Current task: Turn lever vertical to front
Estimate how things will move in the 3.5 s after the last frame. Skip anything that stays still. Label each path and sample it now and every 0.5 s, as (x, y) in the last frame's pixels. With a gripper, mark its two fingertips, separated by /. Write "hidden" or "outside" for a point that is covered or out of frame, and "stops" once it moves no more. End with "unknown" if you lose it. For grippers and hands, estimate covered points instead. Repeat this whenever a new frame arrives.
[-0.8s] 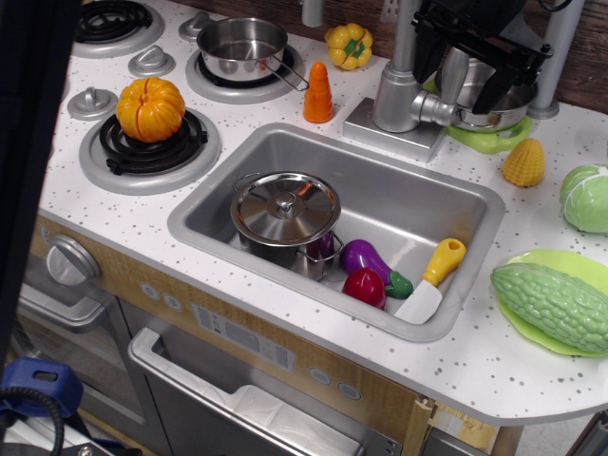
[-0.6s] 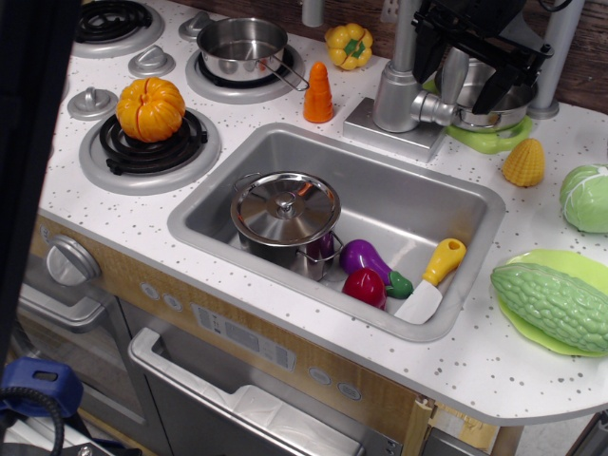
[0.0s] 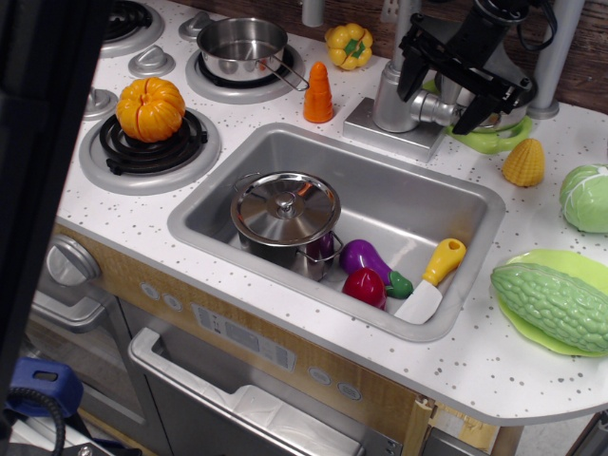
grey faucet lever: (450, 85) (450, 85) (450, 85) (450, 85) (449, 87) (444, 102) (439, 115) (435, 127)
black robot gripper: (404, 99)/(459, 133) (419, 69)/(475, 102) (428, 54)/(481, 85) (431, 62)/(473, 85) (432, 74)/(465, 89) (421, 107)/(451, 120) (416, 126)/(446, 137) (412, 140)/(443, 149)

